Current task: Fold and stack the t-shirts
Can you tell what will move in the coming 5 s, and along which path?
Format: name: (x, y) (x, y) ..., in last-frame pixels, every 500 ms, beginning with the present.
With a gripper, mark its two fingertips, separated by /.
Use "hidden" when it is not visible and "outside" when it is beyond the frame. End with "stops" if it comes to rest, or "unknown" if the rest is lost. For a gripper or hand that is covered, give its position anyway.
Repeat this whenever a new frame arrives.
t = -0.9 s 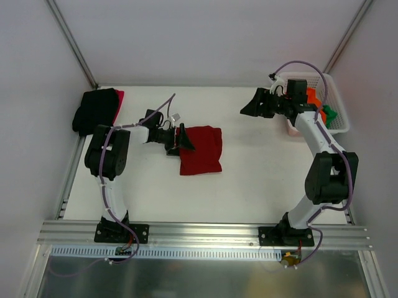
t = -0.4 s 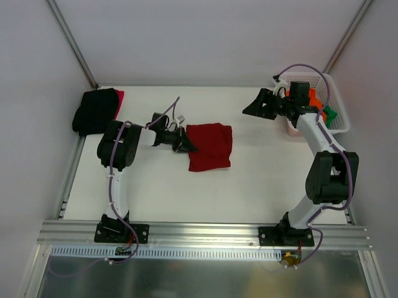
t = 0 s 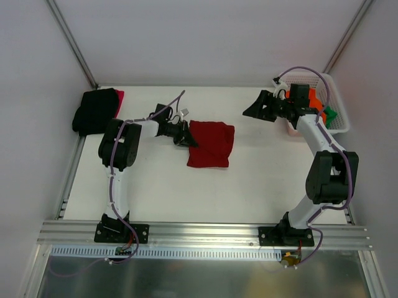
folded dark red t-shirt: (211, 144) (197, 128) (160, 109) (139, 107) (130, 97) (122, 85) (119, 91) (116, 98) (106, 104) (97, 108) (89, 112)
robot's left gripper: (198, 146)/(198, 145) (190, 126)/(191, 126) (154, 107)/(154, 107) (135, 103)/(136, 104) (123, 96)/(124, 97) (108, 68)/(109, 68) (101, 104)/(102, 105) (108, 99)/(109, 100) (98, 103)/(99, 103) (83, 105)/(85, 106) (66, 99)/(74, 103)
robot's right gripper: (244, 113)/(253, 116) (244, 115)/(254, 117) (244, 119)/(254, 121) stops

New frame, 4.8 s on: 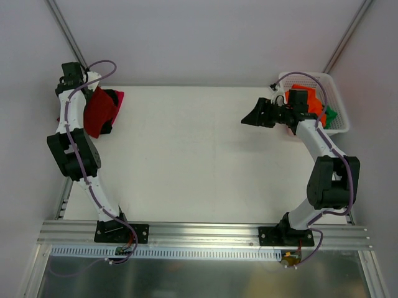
folded dark red t-shirt: (89, 112) (90, 113) (91, 113) (91, 113) (91, 113) (91, 112) (93, 111) (98, 99) stops
folded black t-shirt: (96, 112) (96, 112) (96, 112) (96, 112) (96, 112) (96, 112) (96, 110) hidden (103, 101) stops
folded pink t-shirt: (103, 110) (103, 110) (103, 110) hidden hidden hidden (103, 110) hidden hidden (106, 99) (106, 99)
robot's left gripper: (75, 106)/(77, 107) (55, 88)/(76, 101) (91, 97)/(113, 110) (103, 137)/(123, 148) (84, 100)/(102, 111) (93, 103)/(100, 108) (101, 104)/(102, 105) (108, 92)/(109, 93) (99, 88)/(116, 99) (101, 90)/(124, 97) (108, 105)/(131, 107)
robot's right gripper: (242, 121)/(251, 122) (242, 121)/(251, 122) (226, 128)/(237, 123) (204, 143)/(214, 134) (209, 151)/(218, 141) (215, 146)/(225, 136) (226, 137)/(237, 128) (227, 143)/(239, 134) stops

